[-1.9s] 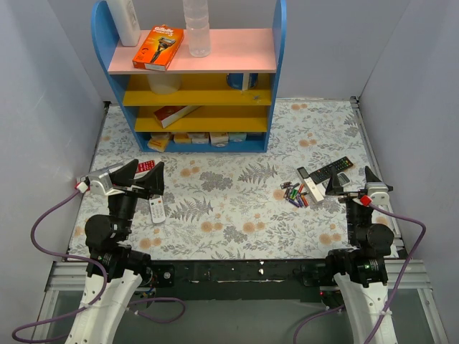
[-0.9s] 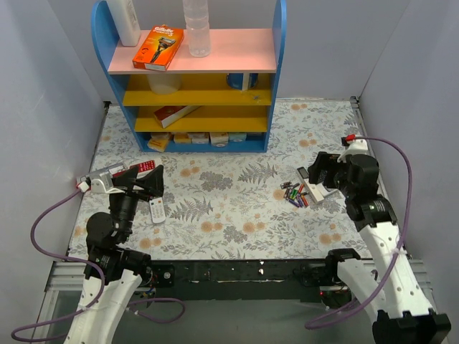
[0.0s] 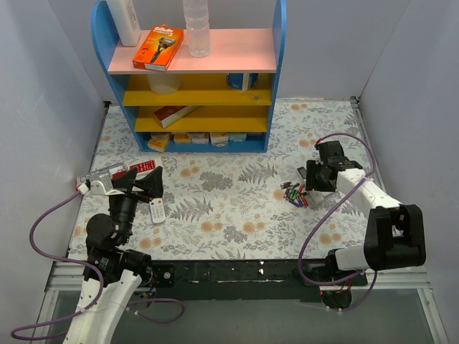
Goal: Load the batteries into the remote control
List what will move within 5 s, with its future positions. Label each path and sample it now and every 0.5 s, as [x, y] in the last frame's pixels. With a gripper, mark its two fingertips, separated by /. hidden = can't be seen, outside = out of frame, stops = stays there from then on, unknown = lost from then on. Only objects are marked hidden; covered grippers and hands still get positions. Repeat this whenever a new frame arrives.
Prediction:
long white remote control: [311, 185] [311, 185] [311, 185] [310, 184] [304, 176] [278, 174] [249, 184] [235, 191] [229, 191] [221, 186] [215, 186]
robot's left gripper: [136, 167]/[160, 165] [136, 167]/[160, 165] [136, 167]/[160, 165] [138, 167]/[163, 165] [147, 167]/[171, 166] [185, 167]/[202, 172] [213, 169]/[221, 178] [227, 172]/[233, 183] [230, 177]/[231, 181] [214, 171]/[219, 169] [208, 175]/[213, 173]
robot's right gripper: [308, 188]/[320, 189] [308, 184]/[318, 184] [307, 186]/[316, 185] [305, 186]/[315, 186] [307, 177]/[314, 176] [273, 177]/[278, 175] [244, 190]/[246, 187] [234, 196]/[235, 192] [231, 199]/[231, 195] [225, 195]/[237, 181] [215, 203]/[229, 187]

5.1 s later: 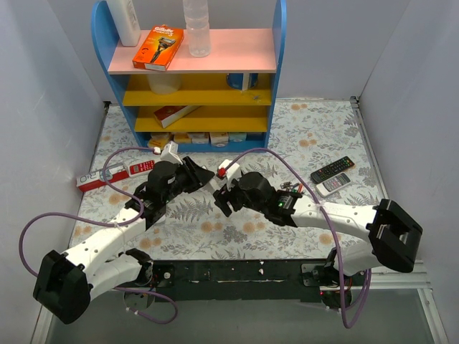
long white remote control: [214, 186] [214, 186] [216, 189] [218, 192] [218, 188] [213, 181] [211, 181] [214, 183] [218, 191] [220, 199] [220, 201]
robot's left gripper: [207, 175]/[213, 172] [204, 175]/[220, 171] [203, 166]/[217, 175] [218, 173]/[224, 188] [222, 179]/[224, 183] [211, 172]/[215, 172] [208, 172]/[212, 172] [202, 170]/[217, 174] [215, 178]/[223, 196] [221, 193]/[222, 211] [221, 199]/[222, 205]
robot's right gripper: [215, 202]/[227, 187] [217, 198]/[221, 194] [225, 198]/[227, 194] [224, 205]/[223, 200] [221, 208]/[221, 201] [212, 194]/[222, 176] [206, 190]/[216, 178] [214, 190]/[218, 184] [220, 200]/[221, 193] [220, 206]/[221, 199] [220, 209]/[220, 202]

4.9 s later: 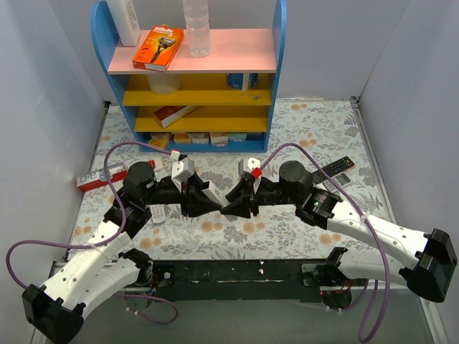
long white remote control: [220, 201] [219, 200] [219, 200] [219, 199] [214, 194] [210, 189] [200, 184] [194, 181] [195, 182] [200, 186] [203, 190]
white battery cover: [225, 205] [225, 204] [224, 204] [224, 204] [230, 206] [236, 208] [234, 188] [231, 173] [236, 177] stops
robot's left gripper: [221, 197]/[222, 206] [221, 197]/[222, 205] [220, 197]/[221, 205] [219, 197]/[221, 204] [215, 195]/[216, 202] [208, 185]/[210, 192] [197, 180]/[202, 184] [193, 178]/[198, 182] [194, 180]/[199, 183] [198, 183]/[202, 187] [204, 189]/[207, 194]
robot's right gripper: [220, 208]/[220, 201] [219, 210]/[220, 200] [220, 210]/[221, 199] [221, 208]/[222, 200] [220, 207]/[220, 199] [232, 213]/[233, 206] [241, 188]/[244, 183] [236, 181]/[240, 177] [235, 184]/[245, 174] [229, 188]/[234, 169] [217, 206]/[215, 186]

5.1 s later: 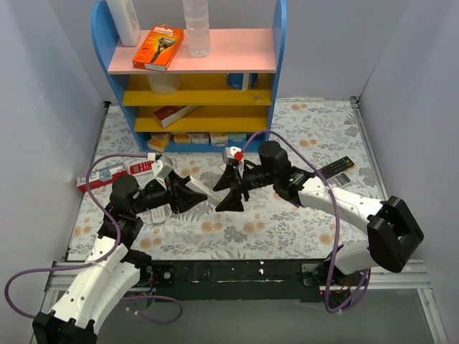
long white remote control: [204, 191] [204, 188] [212, 177] [220, 166] [220, 167] [221, 169] [221, 175] [215, 187] stops
robot's left gripper: [204, 189]/[207, 195] [204, 185]/[209, 196] [202, 167]/[217, 171] [208, 158]/[223, 157] [216, 161]/[225, 162] [218, 162]/[222, 162] [221, 163]/[224, 164] [218, 183]/[221, 184] [217, 174]/[220, 176] [217, 180]/[220, 183] [217, 181]/[220, 183]
robot's right gripper: [215, 208]/[213, 190] [211, 203]/[210, 197] [218, 181]/[221, 176] [220, 183]/[225, 179] [219, 183]/[224, 180] [216, 188]/[230, 180] [253, 185]/[275, 179] [284, 191]/[300, 189] [291, 196]/[299, 195] [293, 198]/[298, 197] [291, 203]/[296, 202]

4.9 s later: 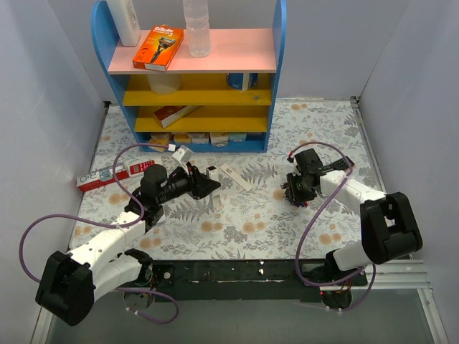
blue-purple battery: [294, 203] hidden hidden hidden hidden [223, 188] [221, 189] [219, 190] [219, 192] stops
robot's right gripper: [291, 202]/[297, 201] [289, 205]/[294, 204] [288, 205]/[293, 203] [287, 207]/[288, 206] [254, 193]/[255, 192] [224, 190]/[224, 190] [219, 190]/[220, 189] [218, 192]/[218, 191] stops

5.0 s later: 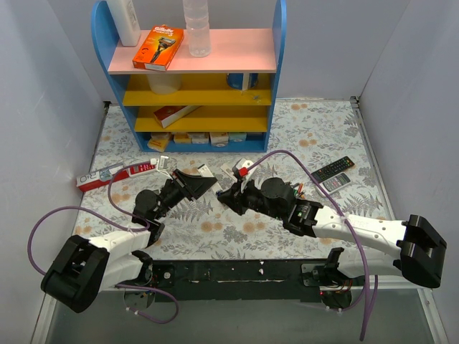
blue-purple battery: [219, 194] [219, 195] [219, 196] [219, 196] [219, 196] [218, 196] [217, 196] [218, 197] [218, 198] [219, 198] [222, 205]
robot's right gripper: [219, 196]/[219, 195] [219, 197]/[219, 196] [216, 198]/[218, 196] [216, 199]/[218, 196] [218, 196]/[219, 195] [217, 196]/[218, 195] [214, 197]/[215, 196] [216, 198]/[217, 196] [215, 199]/[218, 195] [213, 204]/[220, 194] [215, 199]/[224, 186]

